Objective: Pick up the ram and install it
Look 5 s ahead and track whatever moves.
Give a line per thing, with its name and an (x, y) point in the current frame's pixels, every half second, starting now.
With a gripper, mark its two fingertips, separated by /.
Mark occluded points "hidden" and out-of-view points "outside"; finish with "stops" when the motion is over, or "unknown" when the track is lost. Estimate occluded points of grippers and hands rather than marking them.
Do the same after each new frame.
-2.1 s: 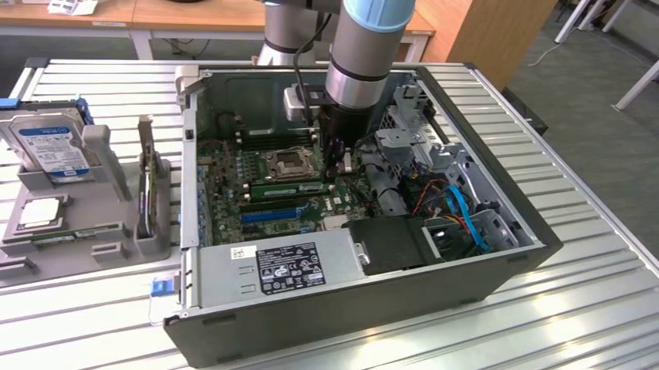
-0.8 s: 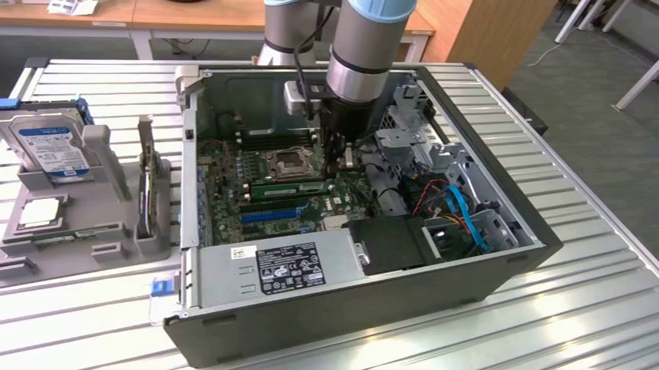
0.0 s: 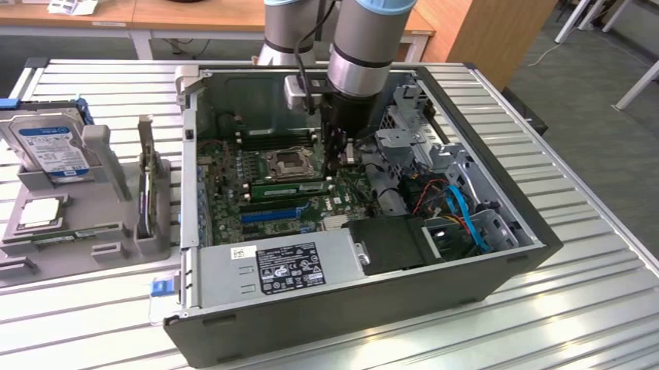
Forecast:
black robot gripper: (332, 177)/(331, 172) (328, 177)/(327, 172) (320, 177)/(319, 172) (309, 178)/(308, 173) (299, 179)/(298, 174) (292, 180)/(291, 175) (285, 181)/(284, 175) stops

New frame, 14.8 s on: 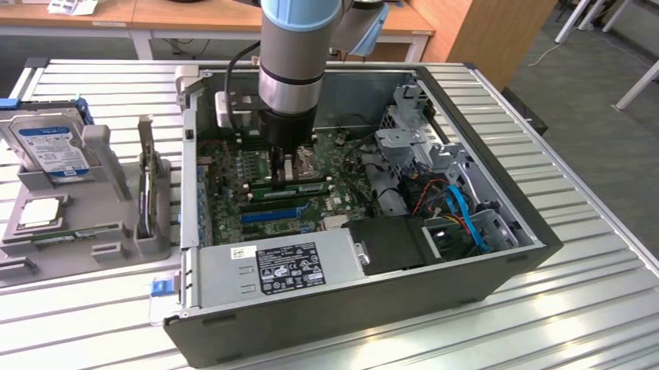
black robot gripper: (279, 190)/(278, 185) (279, 188)/(278, 183) (279, 185)/(278, 180) (279, 180)/(278, 175) (279, 175)/(278, 169) (280, 169)/(279, 164) (280, 164)/(279, 158) (280, 158)/(279, 153) (281, 153)/(280, 148) (281, 148)/(280, 143) (282, 144)/(281, 139)

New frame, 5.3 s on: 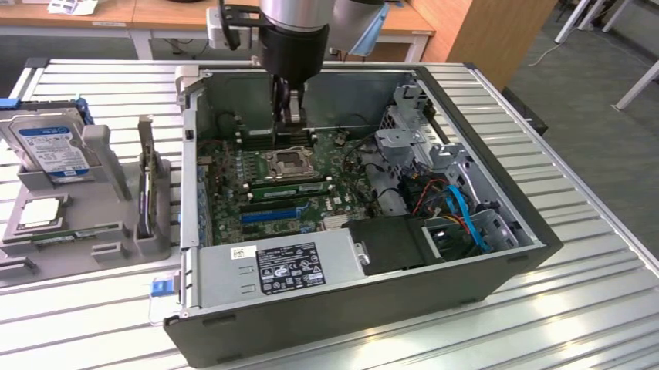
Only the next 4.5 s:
black robot gripper: (282, 142)/(281, 137) (282, 140)/(281, 135) (282, 139)/(281, 134) (283, 139)/(282, 134) (290, 139)/(289, 134) (296, 139)/(295, 134) (301, 139)/(300, 134) stops

